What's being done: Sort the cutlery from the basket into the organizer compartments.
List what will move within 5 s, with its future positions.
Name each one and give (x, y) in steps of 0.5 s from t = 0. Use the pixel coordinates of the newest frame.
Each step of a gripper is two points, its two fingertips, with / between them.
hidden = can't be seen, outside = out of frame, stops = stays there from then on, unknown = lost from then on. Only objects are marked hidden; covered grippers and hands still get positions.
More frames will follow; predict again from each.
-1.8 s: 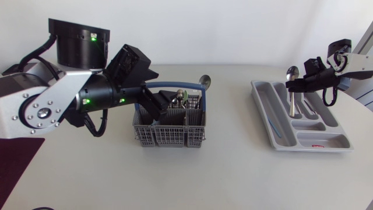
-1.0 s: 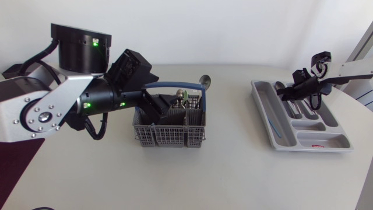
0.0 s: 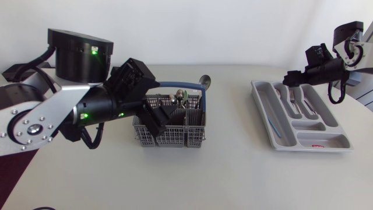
light blue straw: hidden (153, 126) (153, 126) (153, 126) (152, 126) (147, 117) (142, 106) (142, 98) stops
robot's left gripper: (160, 89)/(178, 113) (144, 110)/(157, 138) (150, 112)/(160, 134) (154, 118)/(159, 129) (157, 123)/(158, 125) (149, 111)/(149, 111) (129, 76)/(130, 76) (138, 81)/(138, 81) (137, 80)/(137, 80) (136, 78)/(136, 78) (119, 42)/(123, 39)
robot's right gripper: (282, 84)/(296, 83) (257, 95)/(272, 90) (234, 111)/(248, 102) (220, 120)/(234, 109) (215, 123)/(230, 111) (199, 125)/(214, 111) (181, 123)/(196, 107) (157, 120)/(173, 101) (145, 121)/(155, 110) (150, 118)/(151, 117) (151, 122)/(152, 121)

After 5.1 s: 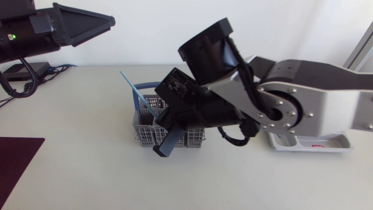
light blue straw: (142, 97) (231, 68) (255, 87) (279, 106) (276, 119) (275, 125) stops
large metal spoon: hidden (200, 96) (200, 96) (200, 96) (200, 96) (200, 96) (201, 96) (201, 97) (201, 105) (201, 118) (200, 131)
robot's left gripper: (113, 33)/(118, 27) (98, 47)/(113, 48) (107, 78)/(128, 92) (110, 95)/(131, 115) (116, 107)/(135, 130) (126, 122)/(138, 140) (140, 131)/(143, 136) (139, 133)/(139, 133) (137, 128)/(137, 128) (146, 114)/(146, 114) (140, 110)/(140, 110)
robot's right gripper: (156, 122)/(157, 121) (228, 92)/(229, 92) (281, 103)/(282, 103) (278, 118)/(278, 118) (273, 125)/(277, 125) (251, 105)/(266, 103) (217, 97)/(222, 97) (201, 98)/(201, 98) (202, 110)/(202, 110) (200, 137)/(200, 137) (214, 126)/(214, 126)

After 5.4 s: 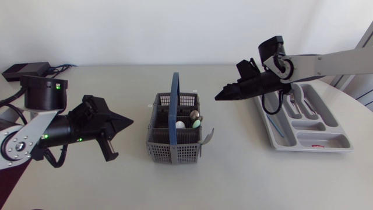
large metal spoon: (199, 142) (185, 146) (170, 151) (154, 148) (142, 136) (141, 130) stops
robot's left gripper: (134, 127)/(134, 127) (152, 164)/(152, 164) (148, 152)/(148, 152) (139, 138)/(139, 138) (145, 122)/(145, 122) (147, 116)/(147, 116) (143, 115)/(143, 115) (123, 112)/(123, 112) (113, 108)/(116, 112) (109, 118)/(112, 123) (108, 124)/(110, 129)
robot's right gripper: (215, 99)/(215, 99) (196, 90)/(196, 90) (196, 101)/(196, 101) (207, 122)/(207, 122) (210, 129)/(210, 129) (209, 127)/(209, 127) (211, 128)/(211, 128) (223, 125)/(223, 125) (218, 124)/(222, 121) (181, 123)/(188, 117) (157, 124)/(165, 117)

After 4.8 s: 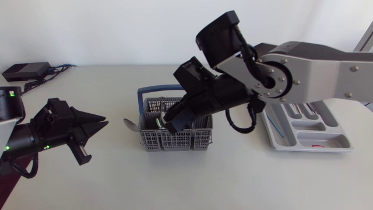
large metal spoon: (140, 130) (140, 130) (140, 130) hidden (140, 130) hidden hidden hidden (145, 107) (159, 86) (182, 83)
robot's left gripper: (107, 123)/(110, 127) (108, 125)/(110, 130) (108, 127)/(111, 131) (108, 127)/(111, 132) (109, 128)/(111, 132) (108, 127)/(111, 132) (111, 124)/(114, 129) (119, 122)/(122, 127) (128, 114)/(132, 120) (147, 110)/(152, 119) (168, 109)/(173, 121)
robot's right gripper: (164, 121)/(172, 114) (144, 128)/(152, 120) (130, 123)/(138, 115) (129, 128)/(137, 120) (124, 122)/(133, 113) (125, 127)/(134, 119) (129, 125)/(132, 123) (131, 123)/(131, 123) (133, 96)/(133, 96) (151, 73)/(151, 73) (189, 74)/(189, 74)

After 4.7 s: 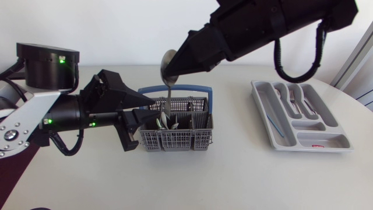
large metal spoon: (168, 82) (191, 84) (205, 88) (206, 88) (206, 88) (204, 87) (198, 82) (185, 63) (186, 63) (188, 65) (187, 66)
robot's left gripper: (156, 107)/(161, 118) (177, 114)/(183, 126) (190, 99)/(198, 110) (202, 97)/(210, 108) (203, 92)/(211, 102) (202, 89)/(211, 99) (198, 90)/(207, 99) (188, 70)/(188, 70) (194, 72)/(194, 72) stops
robot's right gripper: (165, 75)/(165, 75) (200, 76)/(200, 76) (205, 77)/(205, 77) (206, 76)/(206, 76) (207, 77)/(207, 77) (206, 75)/(207, 75) (208, 67)/(215, 68) (222, 77)/(232, 76) (199, 83)/(211, 78) (184, 86)/(196, 80) (183, 80)/(191, 76)

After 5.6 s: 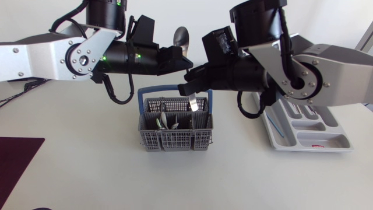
large metal spoon: (187, 68) (203, 70) (218, 73) (237, 77) (262, 83) (287, 90) (289, 94) (285, 98) (284, 101) (283, 101) hidden
robot's left gripper: (191, 70)/(193, 70) (187, 69)/(197, 67) (182, 62)/(202, 62) (169, 58)/(193, 66) (162, 67)/(186, 84) (160, 75)/(182, 96) (162, 81)/(183, 104) (162, 86)/(182, 111) (153, 87)/(173, 115) (146, 105)/(161, 136) (151, 122)/(156, 145)
robot's right gripper: (185, 77)/(186, 77) (186, 80)/(186, 80) (201, 84)/(201, 84) (247, 85)/(247, 85) (284, 87)/(284, 87) (289, 94)/(289, 94) (286, 98)/(286, 98) (282, 103)/(284, 103) (283, 102)/(290, 103) (270, 96)/(280, 92) (248, 109)/(258, 100)

